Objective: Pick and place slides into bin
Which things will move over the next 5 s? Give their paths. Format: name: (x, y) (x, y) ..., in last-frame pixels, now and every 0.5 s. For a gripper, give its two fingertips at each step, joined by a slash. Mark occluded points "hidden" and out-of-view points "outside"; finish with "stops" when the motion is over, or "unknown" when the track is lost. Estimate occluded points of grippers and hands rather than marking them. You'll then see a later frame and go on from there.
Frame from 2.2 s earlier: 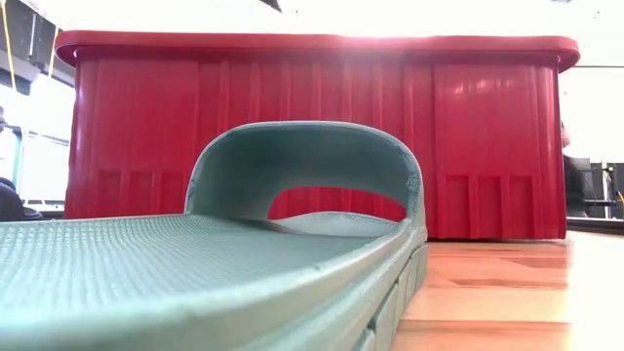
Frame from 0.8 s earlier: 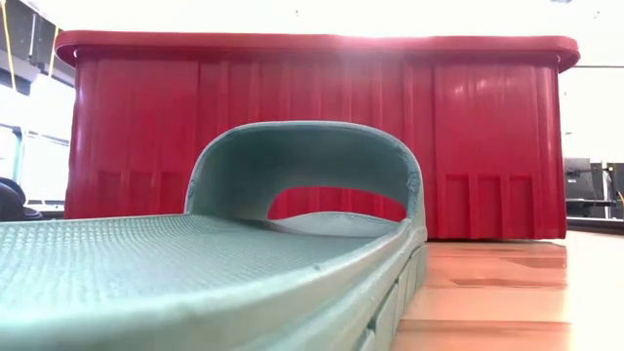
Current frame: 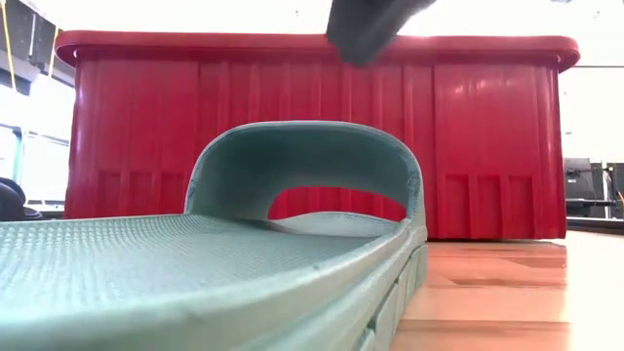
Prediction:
teal slide sandal: (234, 255) (234, 255) (234, 255) (261, 268) (399, 267) (429, 263) (422, 222) (338, 63) (109, 5) hidden hidden
right gripper: (357, 64)/(341, 47) (349, 112)/(341, 103) (351, 122)/(347, 125) (395, 189)/(388, 175) (425, 185)/(417, 178) (415, 176)/(409, 171) (402, 170)/(398, 164) outside outside outside (297, 122)/(302, 117)

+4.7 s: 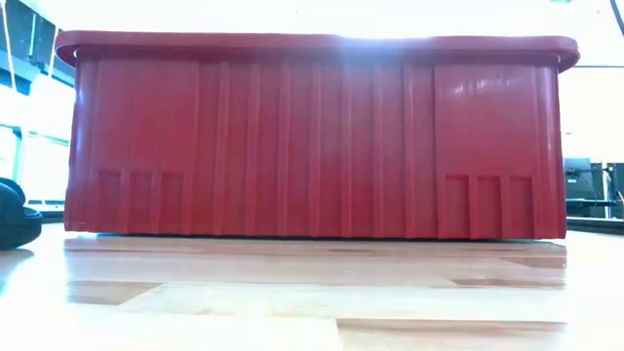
right gripper: outside (297, 122)/(302, 117) (280, 138)/(285, 134) (262, 154)/(268, 151) (244, 171)/(252, 168) (239, 173)/(247, 170) (239, 174)/(247, 171) (239, 174)/(247, 171) (240, 174)/(248, 171) stops
left gripper: outside outside outside outside (244, 63)/(255, 59) (244, 72)/(255, 67) (245, 73)/(257, 68) (246, 73)/(257, 68) (241, 77)/(253, 72) (236, 82)/(247, 78) (230, 87)/(242, 83)

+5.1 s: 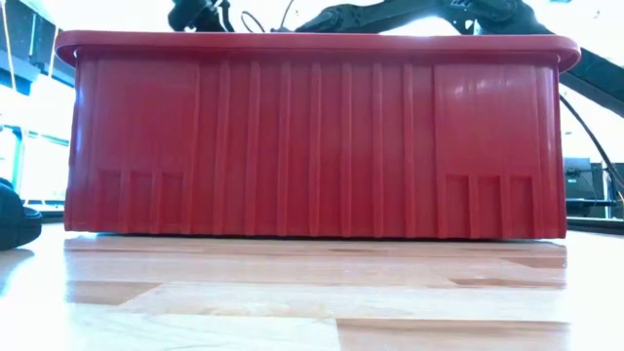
right gripper: (242, 174)/(253, 171) (242, 174)/(253, 171) (242, 174)/(253, 171) (242, 174)/(253, 171) (242, 174)/(253, 171) (246, 171)/(258, 168) (280, 153)/(293, 150) (306, 134)/(318, 131) (329, 115)/(339, 113) (338, 109)/(347, 107) (338, 109)/(348, 107)
left gripper: (229, 88)/(241, 84) (229, 88)/(241, 84) (229, 88)/(241, 84) (229, 88)/(241, 84) (229, 88)/(241, 84) (200, 112)/(213, 109) (200, 134)/(213, 131) (193, 137)/(206, 134) (193, 137)/(206, 134) (197, 137)/(209, 134) (201, 137)/(214, 134)

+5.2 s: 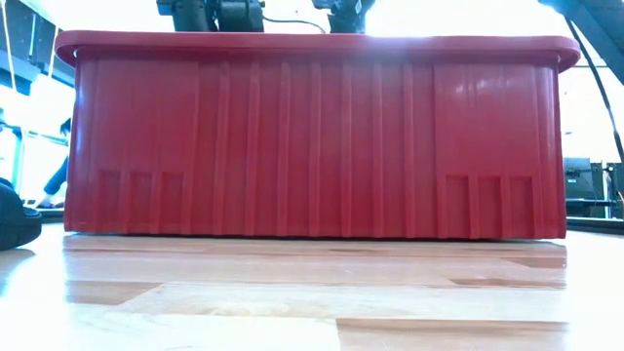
right gripper: (338, 109)/(348, 107) (346, 86)/(355, 84) (353, 63)/(361, 60) (359, 44)/(367, 41) outside outside outside outside outside outside outside

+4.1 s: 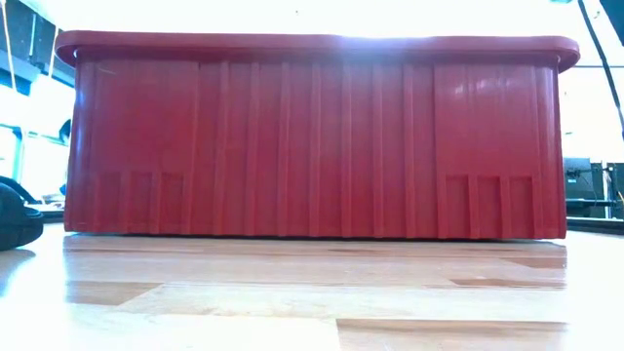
black slide sandal: (13, 203) hidden hidden hidden hidden hidden hidden (328, 2) hidden hidden hidden
right gripper: outside outside outside outside outside outside outside outside (425, 9)/(435, 6) (438, 17)/(447, 14) (443, 62)/(455, 64)
left gripper: outside outside outside outside outside outside outside outside (332, 114)/(338, 112) (360, 154)/(366, 151) (381, 171)/(387, 168)

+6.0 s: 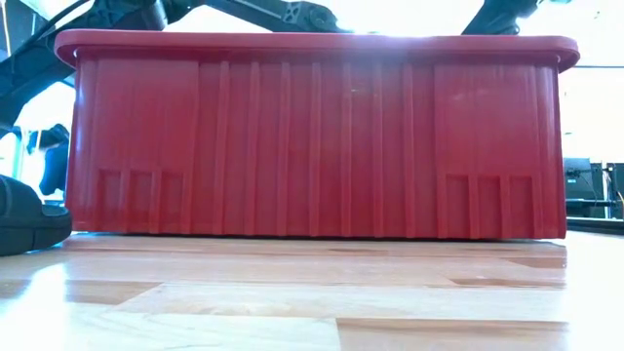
right gripper: (444, 73)/(456, 76) (445, 73)/(458, 76) (447, 73)/(459, 76) (447, 73)/(459, 76) (447, 73)/(459, 76) (447, 73)/(459, 76) (454, 75)/(466, 77) (463, 77)/(475, 79) stops
left gripper: (385, 180)/(395, 177) (377, 173)/(388, 170) (361, 159)/(373, 154) (324, 122)/(335, 117) outside outside outside outside outside outside outside

